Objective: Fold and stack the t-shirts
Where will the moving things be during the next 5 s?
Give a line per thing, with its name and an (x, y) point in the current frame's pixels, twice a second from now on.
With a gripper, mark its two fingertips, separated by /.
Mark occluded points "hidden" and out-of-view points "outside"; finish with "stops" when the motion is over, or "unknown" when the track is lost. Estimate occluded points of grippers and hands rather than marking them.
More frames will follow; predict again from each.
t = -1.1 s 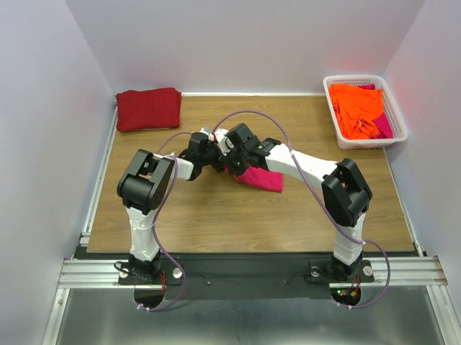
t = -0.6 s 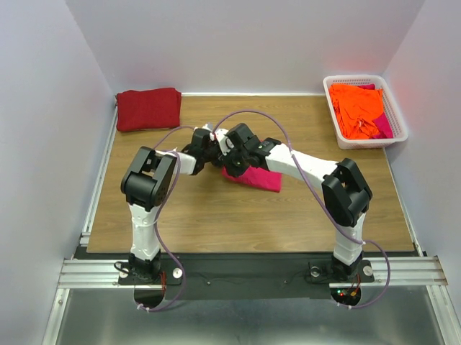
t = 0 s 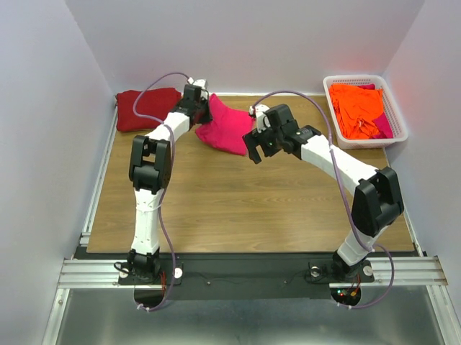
folded pink t-shirt: (225, 127) (194, 106) (188, 104) (179, 90) (175, 90) (160, 92) (153, 101) (150, 106) stops
left gripper: (207, 122)/(211, 119) (186, 98)/(191, 95) (180, 96)/(185, 94) (175, 88)/(179, 85) (165, 87)/(170, 85) (144, 90)/(150, 88) (133, 102)/(139, 101) (122, 106)/(129, 105) (119, 101)/(125, 99) (120, 108)/(126, 107) (118, 112)/(126, 111)
right gripper: (256, 163)/(269, 155) (258, 167)/(270, 159) (258, 167)/(270, 160) (258, 168)/(269, 160) stops

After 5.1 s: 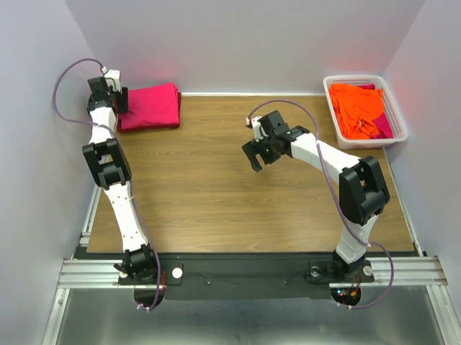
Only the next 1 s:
left gripper: (117, 113)/(126, 112) (88, 73)/(102, 73) (167, 127)/(182, 132)
right gripper: (257, 171)/(269, 163) (281, 149)/(295, 143) (290, 160)/(306, 156)

